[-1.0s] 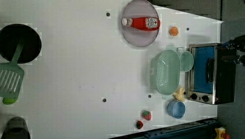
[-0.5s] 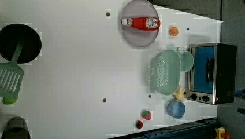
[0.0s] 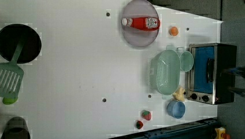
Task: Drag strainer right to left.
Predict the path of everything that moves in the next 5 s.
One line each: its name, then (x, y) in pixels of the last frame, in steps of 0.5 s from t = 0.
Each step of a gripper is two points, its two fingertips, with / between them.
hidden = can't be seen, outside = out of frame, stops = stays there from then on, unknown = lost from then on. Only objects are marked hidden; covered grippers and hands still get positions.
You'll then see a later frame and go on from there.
green oval strainer: (165, 72) (165, 72) (165, 72) (164, 72) (161, 72) (153, 74) (141, 78) (129, 80) (116, 76) (105, 75) (94, 74)
black robot gripper: (223, 71)/(229, 89) (189, 69)/(194, 85) (158, 67)/(162, 83) (156, 67)/(158, 82) (154, 67)/(155, 82) (145, 68)/(145, 85) (131, 71)/(131, 89) (117, 73)/(116, 92) (103, 67)/(102, 86) (89, 68)/(90, 87) (77, 67)/(77, 88)

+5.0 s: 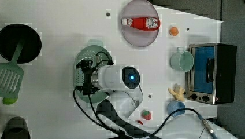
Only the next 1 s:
black robot gripper: (76, 67)/(76, 88) (91, 75)/(96, 94) (150, 52)/(158, 73)

